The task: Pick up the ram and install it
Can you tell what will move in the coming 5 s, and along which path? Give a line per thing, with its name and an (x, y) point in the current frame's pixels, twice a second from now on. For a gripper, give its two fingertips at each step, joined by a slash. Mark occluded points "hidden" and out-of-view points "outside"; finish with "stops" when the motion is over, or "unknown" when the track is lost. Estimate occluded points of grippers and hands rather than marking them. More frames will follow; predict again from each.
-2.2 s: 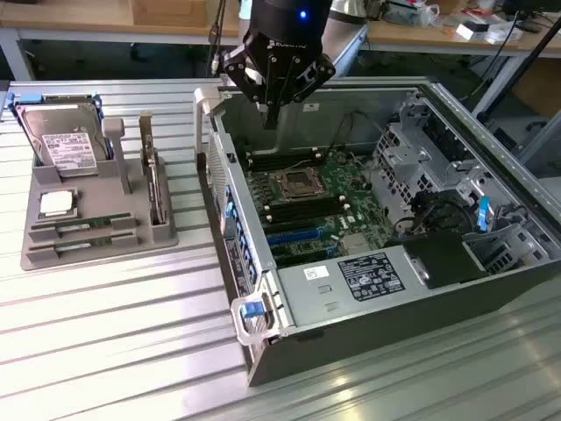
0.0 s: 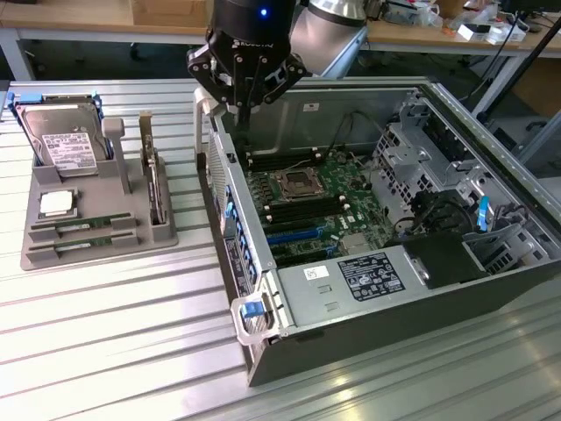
gripper: (242, 127)/(242, 127) (236, 128)/(235, 128) (230, 128)/(230, 128) (224, 128)/(224, 128) (217, 129)/(216, 129) (209, 130)/(209, 130) (200, 130)/(200, 130) (193, 131)/(193, 131) (187, 131)/(187, 131) (181, 132)/(181, 132) (179, 132)/(178, 132)

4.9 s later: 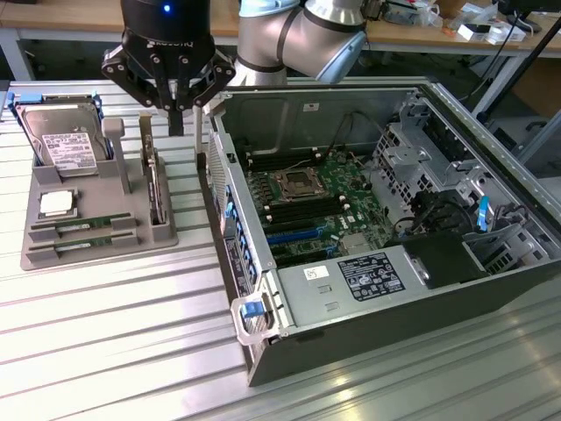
gripper: (179, 132)/(179, 132) (176, 132)/(176, 132) (171, 132)/(171, 132) (166, 133)/(166, 133) (160, 133)/(160, 133) (154, 134)/(154, 134) (150, 134)/(149, 134) (145, 135)/(144, 135) (139, 135)/(139, 135) (133, 136)/(133, 136) (128, 136)/(128, 136)

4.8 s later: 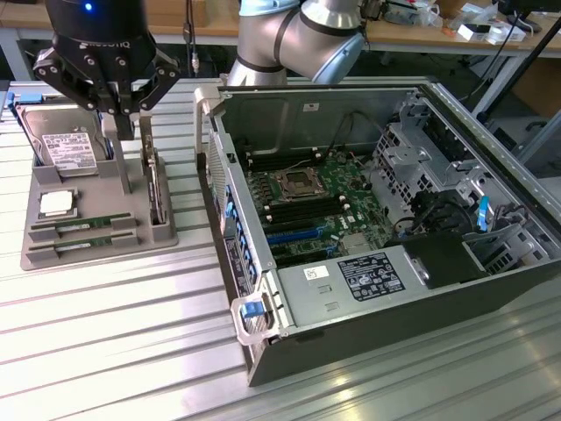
gripper: (130, 136)/(130, 136) (125, 136)/(124, 136) (120, 137)/(120, 137) (116, 137)/(116, 137) (111, 138)/(111, 138) (101, 139)/(101, 139) (91, 140)/(90, 140) stops

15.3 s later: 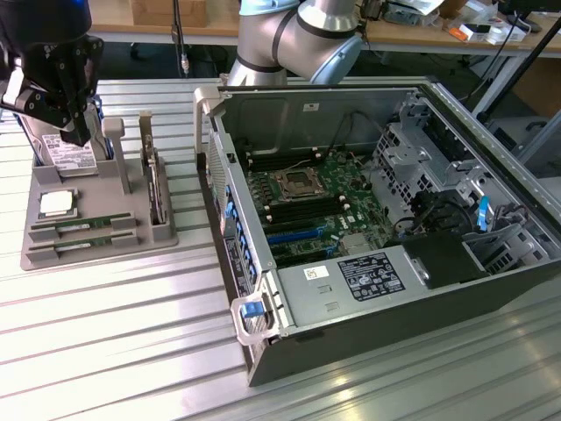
gripper: (79, 140)/(79, 140) (79, 140)/(79, 141) (79, 141)/(79, 141) (78, 141)/(78, 141) (78, 141)/(78, 141) (77, 141)/(77, 141) (77, 142)/(77, 142) (77, 142)/(77, 142) (77, 142)/(77, 142) (78, 135)/(76, 150) (78, 135)/(76, 151)

